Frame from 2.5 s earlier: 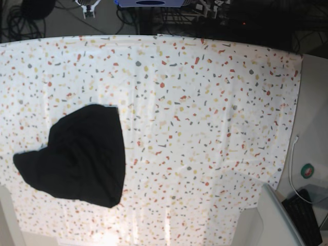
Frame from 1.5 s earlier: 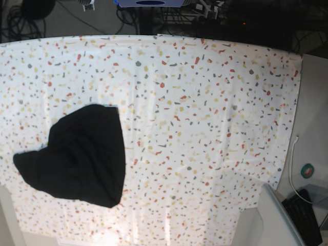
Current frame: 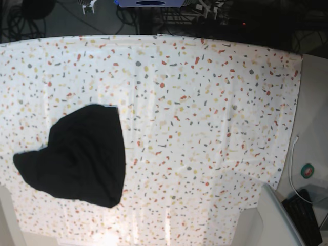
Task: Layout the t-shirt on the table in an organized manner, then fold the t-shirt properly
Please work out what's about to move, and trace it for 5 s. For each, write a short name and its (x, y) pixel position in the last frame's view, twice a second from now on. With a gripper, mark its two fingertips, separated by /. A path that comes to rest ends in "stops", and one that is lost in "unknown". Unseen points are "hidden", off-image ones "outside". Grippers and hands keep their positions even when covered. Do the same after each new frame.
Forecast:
robot's left gripper: (205, 1)/(205, 1) (208, 1)/(208, 1) (214, 1)/outside (210, 3)/(210, 3) (216, 2)/outside (213, 1)/(213, 1) outside outside outside outside (241, 42)/(240, 42)
robot's right gripper: outside outside outside outside outside outside outside outside outside outside (28, 34)/(28, 34)

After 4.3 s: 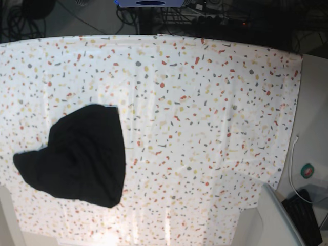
black t-shirt: (80, 159) (80, 159) (80, 159) (80, 159) (83, 155) (99, 130) (108, 120) (109, 119) (115, 123) (134, 118) (140, 117)
robot's left gripper: outside (242, 18)/(242, 18) (224, 82)/(224, 81) (202, 97)/(184, 94) (202, 91)/(201, 91) (216, 104)/(215, 104) (162, 116)/(161, 116) (168, 117)/(168, 117) (194, 112)/(194, 112) (225, 106)/(224, 106) (231, 95)/(231, 95)
robot's right gripper: outside (43, 5)/(43, 5) (21, 87)/(21, 87) (58, 132)/(43, 131) (73, 129)/(65, 129) (130, 103)/(129, 103) (97, 105)/(85, 109) (116, 124)/(104, 131) (59, 160)/(58, 160) (12, 178)/outside (126, 137)/(101, 153)

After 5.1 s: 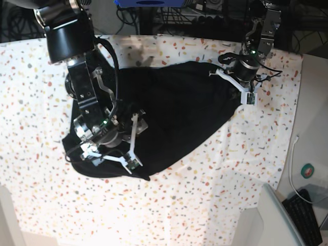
black t-shirt: (141, 117) (141, 117) (129, 115) (127, 110) (128, 110) (128, 110) (130, 117) (134, 129) (138, 141) (141, 143) (145, 143)
robot's left gripper: (232, 95)/(232, 95) (231, 94)/(231, 94) (234, 98)/(234, 98) (240, 106)/(240, 106) (197, 69)/(189, 67) (203, 64)/(198, 64) (202, 78)/(185, 84) (222, 86)/(221, 86) (206, 154)/(206, 155) (210, 168)/(210, 170) (248, 149)/(237, 167)
robot's right gripper: (134, 138)/(109, 154) (119, 150)/(119, 150) (17, 132)/(16, 133) (13, 136)/(12, 136) (17, 134)/(16, 134) (18, 129)/(17, 129) (18, 127)/(17, 128) (12, 109)/(12, 109) (33, 202)/(33, 203) (67, 206)/(67, 206) (36, 180)/(16, 179)

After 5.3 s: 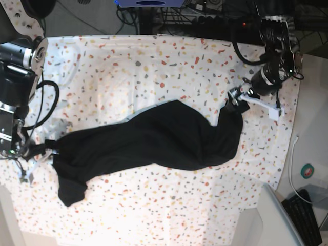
black t-shirt: (148, 143) (148, 143) (146, 144) (139, 142) (127, 134) (127, 137) (128, 140) (128, 143) (122, 163) (103, 177) (66, 183)
robot's left gripper: (249, 99)/(229, 110) (215, 88)/(190, 89) (193, 115)/(170, 119) (183, 113)/(182, 113) (182, 176)/(181, 176) (161, 212)/(154, 215) (203, 128)/(179, 132) (194, 106)/(194, 106) (230, 148)/(230, 148) outside (215, 204)/(215, 205)
robot's right gripper: (49, 159)/(30, 156) (63, 154)/(49, 152) (61, 147)/(60, 147) (51, 138)/(50, 138) (31, 122)/(30, 122) (26, 119)/(25, 119) (27, 120)/(26, 120) (30, 120)/(29, 120) (18, 120)/(17, 120) outside outside

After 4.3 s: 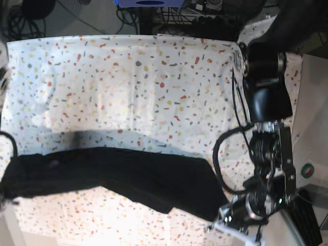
black t-shirt: (118, 174) (81, 181) (43, 187) (36, 181) (37, 172) (37, 172) (53, 158) (71, 144) (81, 135) (92, 127) (92, 127)
robot's left gripper: (219, 228)/(218, 228) outside (246, 150)/(246, 150) (284, 119)/(284, 119) (280, 111)/(279, 111) (278, 106)/(278, 106) (278, 110)/(278, 110) (278, 109)/(278, 110) (278, 104)/(278, 105) (273, 102)/(273, 102) (272, 99)/(272, 99)
robot's right gripper: (4, 202)/(3, 202) outside outside (3, 83)/(1, 82) (40, 160)/(18, 165) (42, 147)/(26, 151) (56, 136)/(55, 136) (93, 99)/(92, 99) (119, 143)/(98, 157) (127, 158)/(108, 169) (117, 167)/(116, 167)

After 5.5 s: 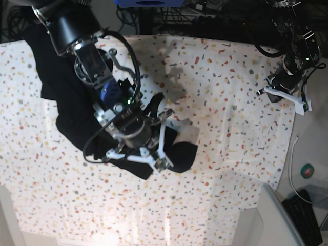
black t-shirt: (98, 110) (109, 99) (110, 99) (116, 99) (135, 94) (146, 96) (147, 105) (148, 114) (148, 117) (145, 119) (141, 129)
robot's left gripper: (273, 100)/(272, 100) (253, 91)/(237, 98) (222, 99)/(204, 104) (174, 93)/(171, 93) (220, 94)/(219, 94) (224, 93)/(223, 93) (229, 116)/(228, 116) (229, 110)/(228, 111) (233, 101)/(232, 102) (238, 107)/(237, 107) (237, 109)/(237, 109)
robot's right gripper: (149, 159)/(148, 160) (165, 99)/(165, 100) (173, 90)/(158, 102) (78, 123)/(53, 126) (70, 111)/(69, 111) (86, 104)/(86, 104) (66, 151)/(66, 151) (150, 136)/(131, 146) (125, 147)/(125, 147) (100, 176)/(99, 176) (83, 202)/(82, 202)

